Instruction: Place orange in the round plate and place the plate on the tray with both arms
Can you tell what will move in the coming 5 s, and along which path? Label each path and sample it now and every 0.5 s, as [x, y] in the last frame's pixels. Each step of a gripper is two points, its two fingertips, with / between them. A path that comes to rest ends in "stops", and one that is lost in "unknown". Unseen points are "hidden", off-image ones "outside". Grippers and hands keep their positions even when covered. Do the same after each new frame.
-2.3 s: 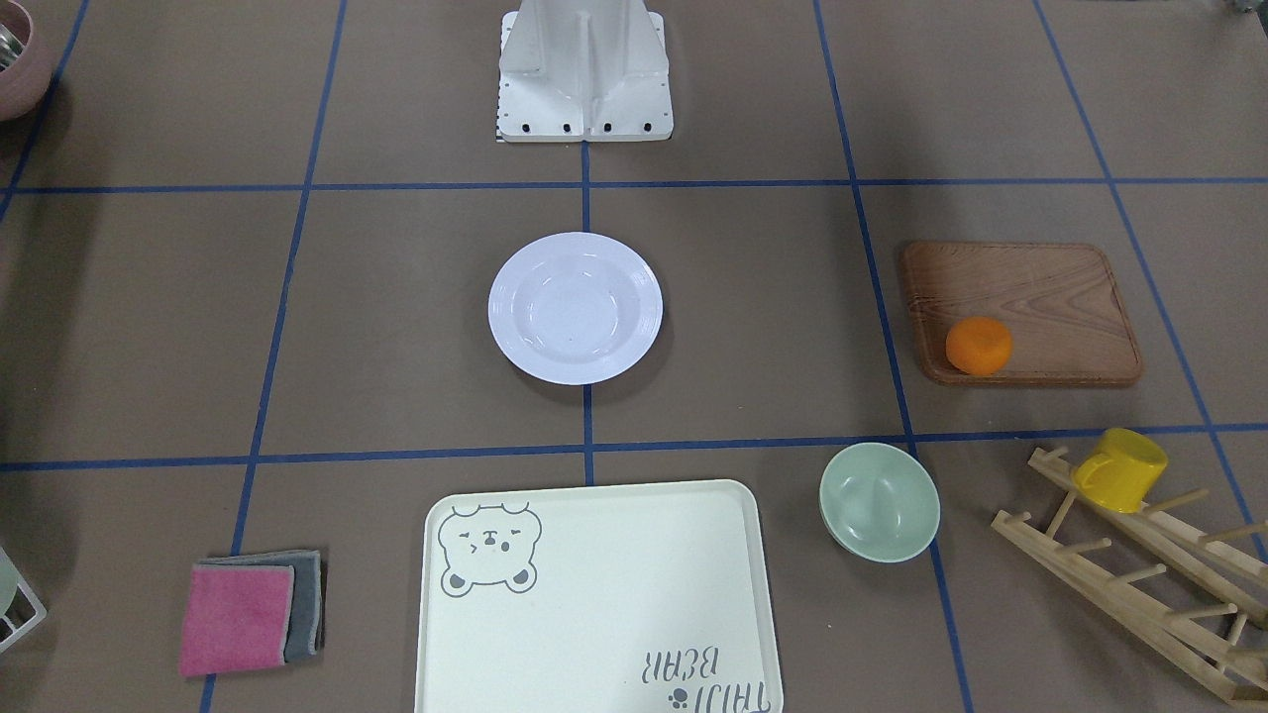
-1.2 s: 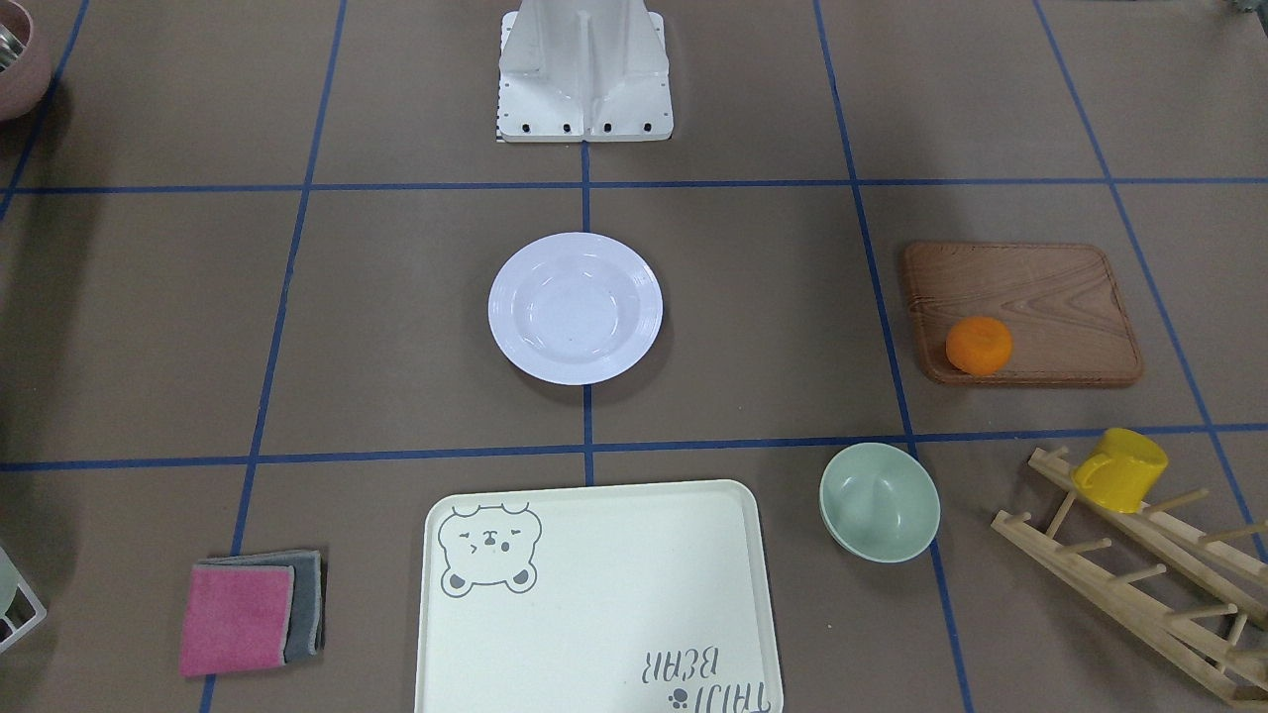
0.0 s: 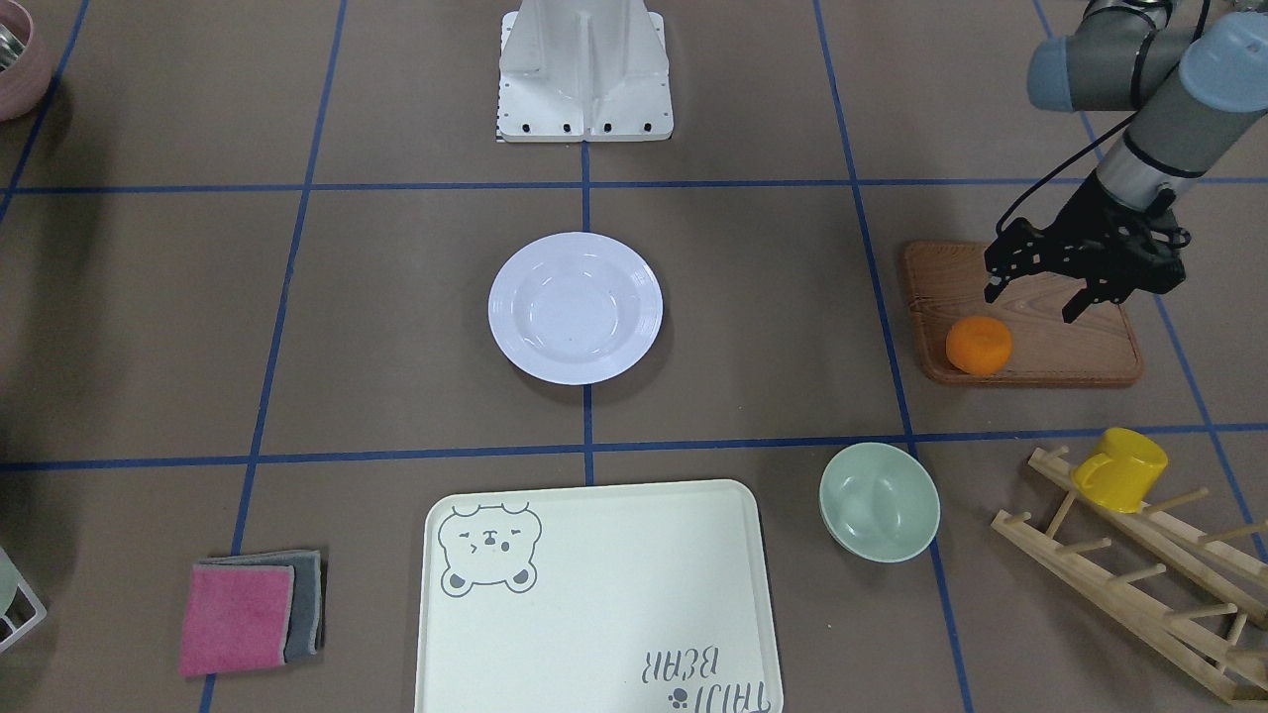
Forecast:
orange: [979, 345] [979, 345] [979, 345] [977, 344] [959, 337] [834, 327] [704, 318] [584, 309] stops
robot's left gripper: [1062, 319]/[990, 300] [1027, 341]/[956, 327] [1019, 353]/[949, 341] [1009, 358]/[943, 345] [986, 352]/[929, 338] [864, 348]/[804, 339] [704, 311]/[644, 306] [614, 318]/[557, 315] [605, 315]/[538, 309] [680, 329]/[609, 319] [914, 359]/[835, 336]
robot's right gripper: outside outside outside outside outside outside outside [67, 341]/outside [122, 344]/[43, 350] [224, 341]/[160, 342] [341, 301]/[297, 295]

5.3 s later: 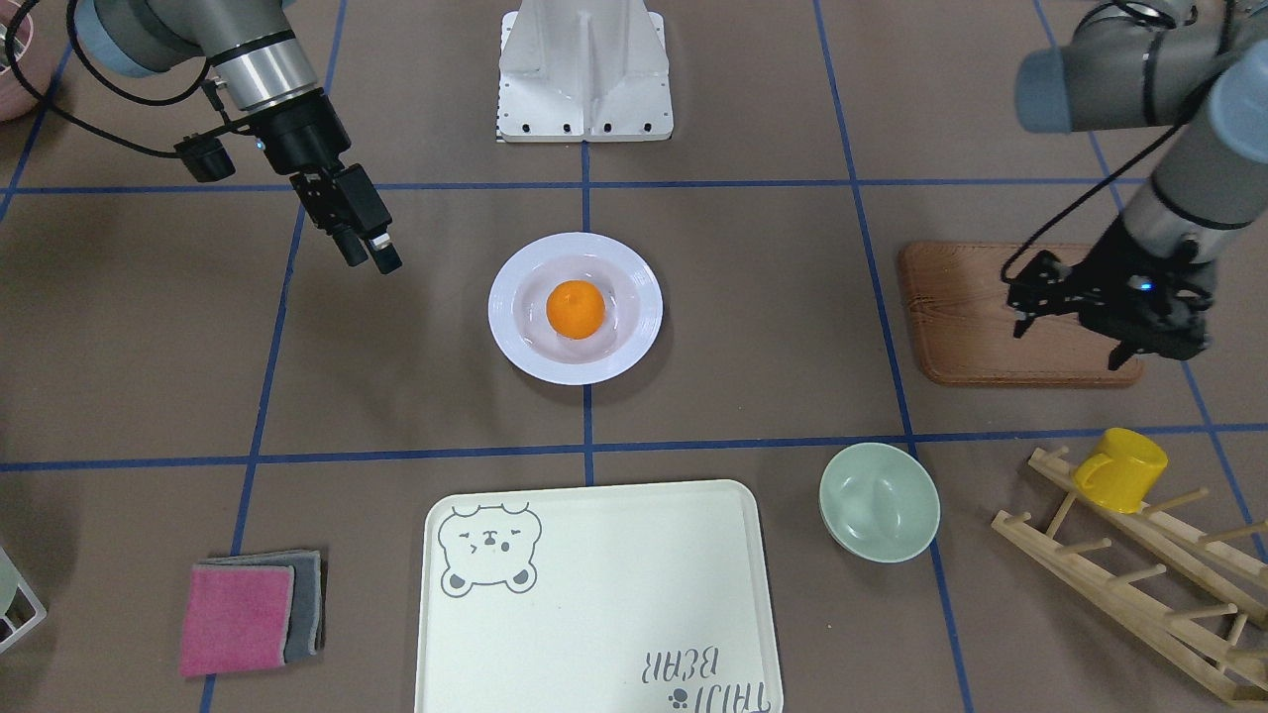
orange: [575, 309] [575, 309] [575, 309] [575, 309] [577, 315] [586, 340] [596, 365] [596, 442] [595, 521] [592, 580] [586, 602]
round white plate: [575, 307] [575, 307] [575, 307] [575, 307] [576, 310] [584, 324] [592, 338] [594, 411] [595, 487] [596, 545] [594, 569]
robot's left gripper: [1110, 363]/[1023, 334] outside/[1262, 300] outside outside stops
robot's right gripper: [393, 268]/[362, 262] [439, 225]/[416, 226] [500, 223]/[484, 223] [525, 247]/[509, 242] [539, 270]/[523, 264] [541, 283]/[537, 280] [538, 290]/[537, 289] [517, 310]/[517, 310] [514, 382]/[514, 382] [554, 496]/[554, 496] [553, 549]/[552, 548]

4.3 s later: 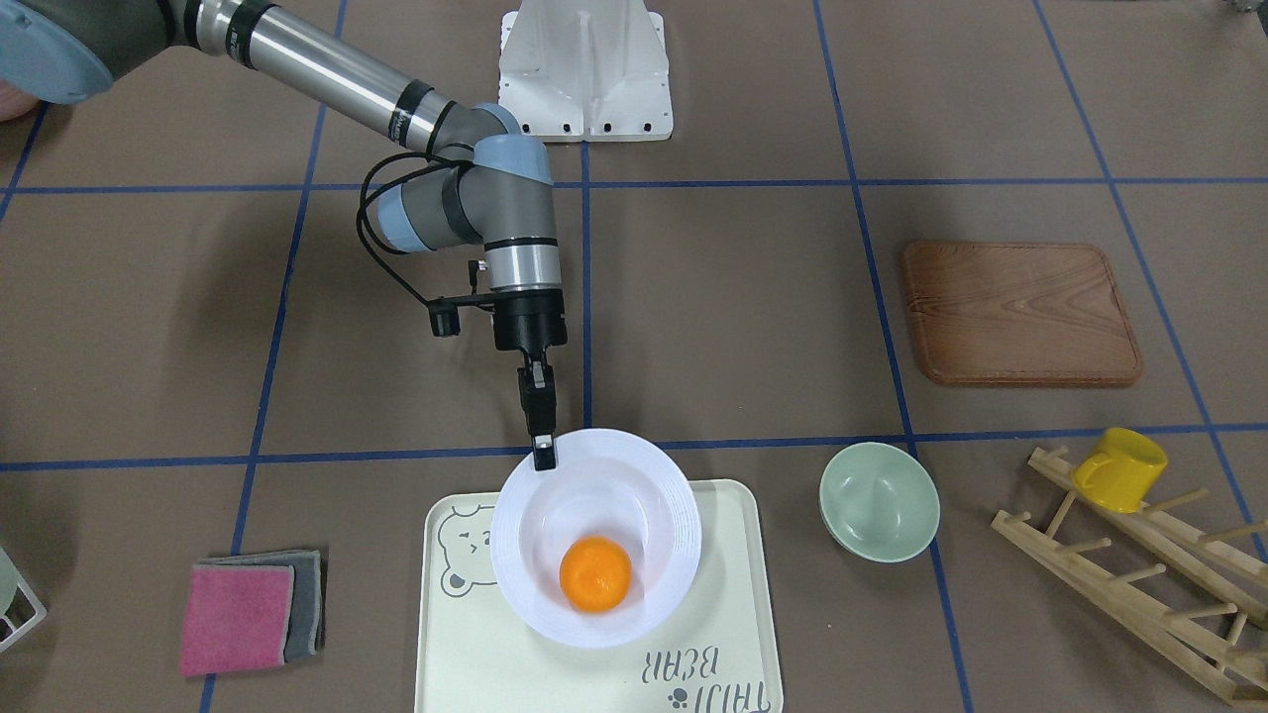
orange: [594, 572] [588, 594] [582, 616] [576, 636] [571, 640] [574, 630] stops
round white plate: [596, 537] [594, 561] [592, 585] [591, 607] stops
robot's right gripper: [545, 462]/[545, 462] [557, 538]/[557, 537] [550, 535]/[550, 532] [537, 477]/[519, 458] [416, 454]/[379, 420] [144, 442]/[74, 420] outside outside outside outside outside

